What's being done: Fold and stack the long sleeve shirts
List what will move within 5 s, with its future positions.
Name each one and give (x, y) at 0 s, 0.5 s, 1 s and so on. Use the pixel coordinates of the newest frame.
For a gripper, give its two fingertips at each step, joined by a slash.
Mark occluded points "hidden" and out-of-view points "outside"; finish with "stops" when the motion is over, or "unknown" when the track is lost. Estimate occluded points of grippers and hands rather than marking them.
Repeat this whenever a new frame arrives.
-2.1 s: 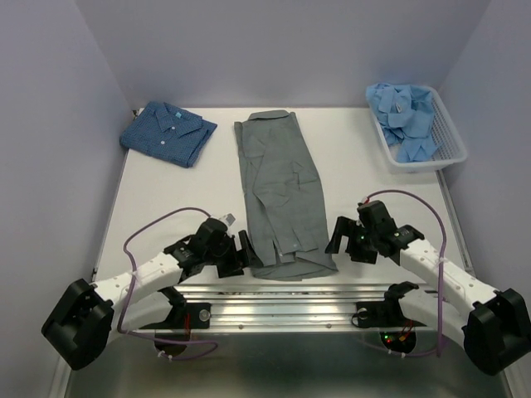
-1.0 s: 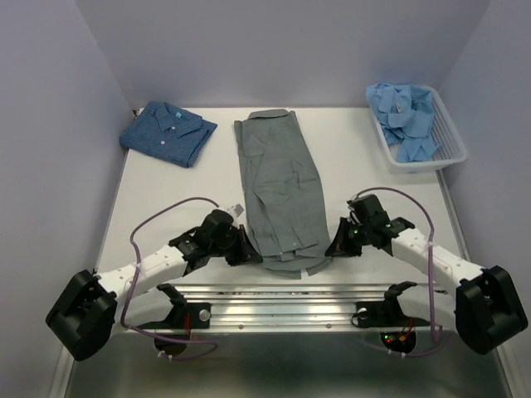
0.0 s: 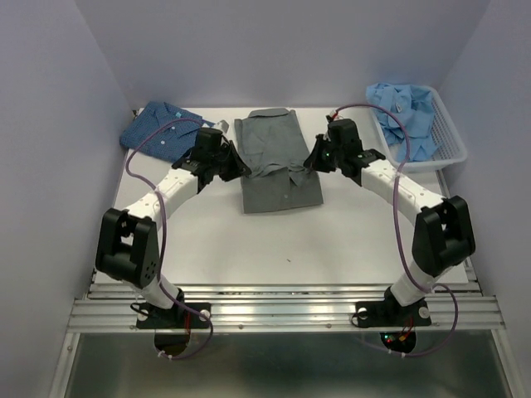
grey long sleeve shirt: (277, 163) (277, 159) (276, 156) (276, 156) (276, 157) (275, 158) (275, 158) (275, 158) (272, 160) (265, 167) (242, 187)
robot's left gripper: (250, 171)/(250, 171) (249, 158)/(249, 158) (247, 163)/(247, 163) (235, 168)/(254, 160) (228, 155)/(251, 146) (254, 188)/(274, 181) (254, 194)/(274, 187) (245, 182)/(267, 176) (232, 201)/(254, 194) (224, 205)/(247, 197) (199, 227)/(221, 211)
robot's right gripper: (306, 163)/(306, 163) (306, 149)/(306, 149) (301, 152)/(302, 152) (289, 147)/(310, 151) (285, 157)/(301, 160) (265, 162)/(275, 167) (262, 162)/(272, 167) (269, 155)/(281, 157) (260, 190)/(273, 191) (248, 206)/(258, 207) (214, 218)/(225, 224)

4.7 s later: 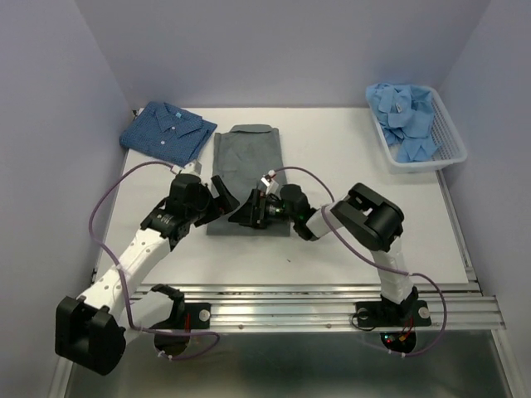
grey long sleeve shirt: (248, 182) (238, 189) (236, 191) (236, 189) (236, 186) (234, 188) (229, 198) (224, 208) (222, 213) (228, 209) (235, 205)
robot's left gripper: (215, 212)/(238, 202) (200, 235)/(220, 219) (222, 258)/(235, 239) (234, 249)/(243, 231) (237, 235)/(237, 234) (236, 237)/(236, 237) (225, 233)/(225, 233) (214, 222)/(214, 222) (215, 211)/(215, 211) (224, 205)/(224, 205) (230, 206)/(230, 206)
robot's right gripper: (230, 220)/(240, 223) (221, 198)/(234, 203) (252, 176)/(271, 179) (260, 166)/(280, 168) (265, 160)/(284, 162) (260, 162)/(279, 156) (224, 202)/(227, 199) (230, 236)/(232, 234) (237, 258)/(238, 257) (238, 229)/(240, 227) (271, 184)/(275, 183)

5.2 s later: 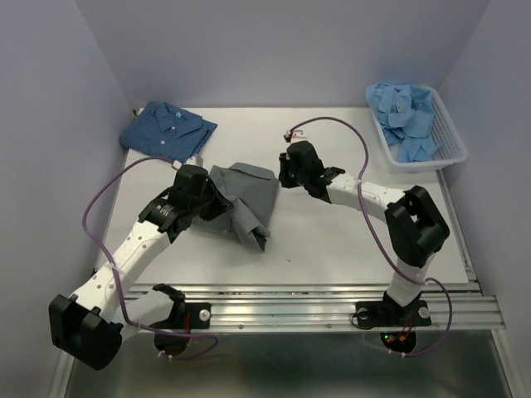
grey long sleeve shirt: (237, 205) (236, 202) (238, 192) (242, 189) (241, 188) (239, 185) (238, 182) (240, 179) stops
robot's left gripper: (231, 206)/(231, 206) (237, 196)/(237, 196) (250, 170)/(250, 170) (259, 164)/(259, 164) (254, 167)/(259, 166) (238, 155)/(260, 148) (224, 149)/(245, 140) (220, 159)/(239, 149) (218, 155)/(238, 146) (216, 162)/(236, 152) (216, 195)/(235, 184)
robot's right gripper: (276, 178)/(280, 178) (270, 184)/(273, 184) (273, 188)/(274, 188) (272, 189)/(274, 189) (284, 159)/(291, 159) (275, 170)/(288, 167) (256, 181)/(263, 179) (263, 167)/(268, 167) (266, 167)/(270, 167) (259, 145)/(261, 145) (260, 155)/(262, 155)

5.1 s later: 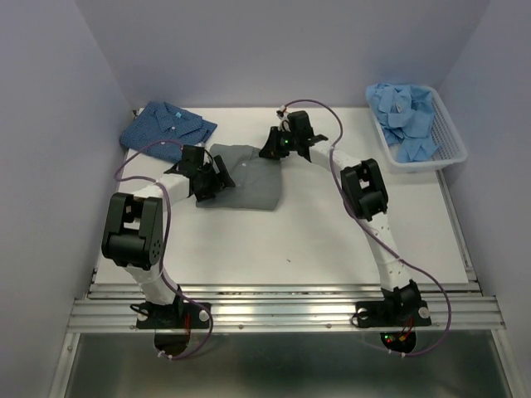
grey long sleeve shirt: (241, 177) (241, 177) (240, 177) (240, 177) (240, 179) (242, 184) (244, 189) (244, 193) (248, 194) (242, 185) (224, 157)
robot's left gripper: (214, 194)/(234, 184) (227, 146)/(254, 141) (187, 196)/(210, 180) (188, 225)/(206, 205) (206, 222)/(219, 203) (216, 222)/(226, 201) (221, 215)/(228, 194) (229, 223)/(237, 202) (246, 206)/(249, 200) (243, 184)/(244, 183) (218, 139)/(220, 139)
robot's right gripper: (260, 155)/(262, 155) (281, 125)/(301, 122) (250, 218)/(260, 193) (262, 208)/(266, 197) (257, 205)/(257, 205) (250, 209)/(250, 208) (248, 220)/(248, 220) (244, 220)/(244, 220) (245, 230)/(245, 230) (249, 235)/(263, 211) (276, 209)/(300, 188)

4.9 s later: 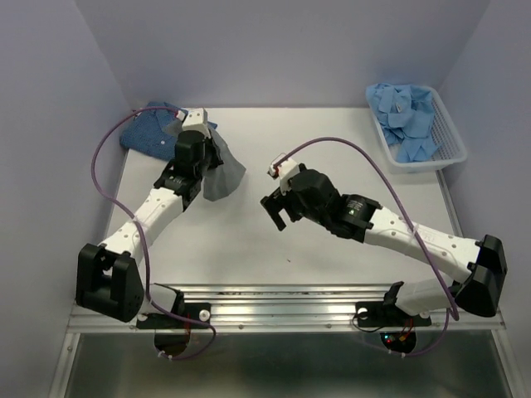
grey long sleeve shirt: (212, 162) (260, 145) (271, 165) (276, 174) (276, 174) (276, 174) (276, 174) (275, 174) (276, 168) (266, 149) (217, 139)
robot's left gripper: (216, 148)/(218, 148) (256, 157)/(257, 158) (273, 173)/(282, 189) (280, 183)/(300, 199) (251, 194)/(279, 196) (226, 204)/(250, 193) (238, 208)/(261, 196) (240, 203)/(260, 189) (251, 180)/(262, 174) (258, 146)/(258, 146) (211, 123)/(212, 124)
robot's right gripper: (268, 211)/(291, 189) (291, 197)/(319, 178) (303, 191)/(333, 174) (296, 196)/(325, 177) (277, 171)/(301, 159) (276, 153)/(294, 148) (267, 142)/(285, 137) (280, 165)/(300, 164) (282, 180)/(302, 180) (293, 180)/(315, 179) (310, 176)/(335, 174)

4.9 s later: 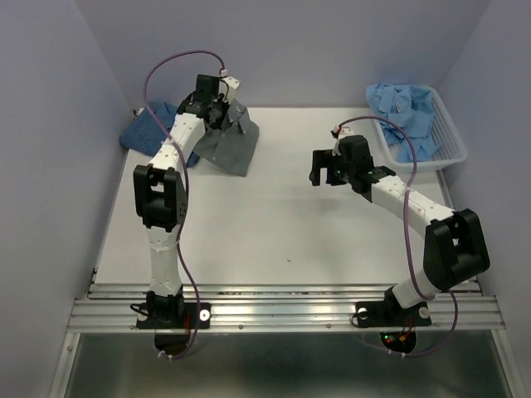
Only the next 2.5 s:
grey long sleeve shirt: (224, 138) (189, 141) (181, 130) (177, 131) (169, 137) (168, 138)
robot's left gripper: (216, 122)/(217, 122) (169, 123)/(170, 124) (168, 105)/(169, 105) (169, 111)/(170, 112) (139, 114)/(163, 123) (125, 97)/(154, 96)
robot's right gripper: (309, 176)/(334, 174) (314, 185)/(339, 185) (314, 182)/(339, 182) (313, 181)/(338, 181) (313, 178)/(338, 180) (325, 172)/(351, 177)

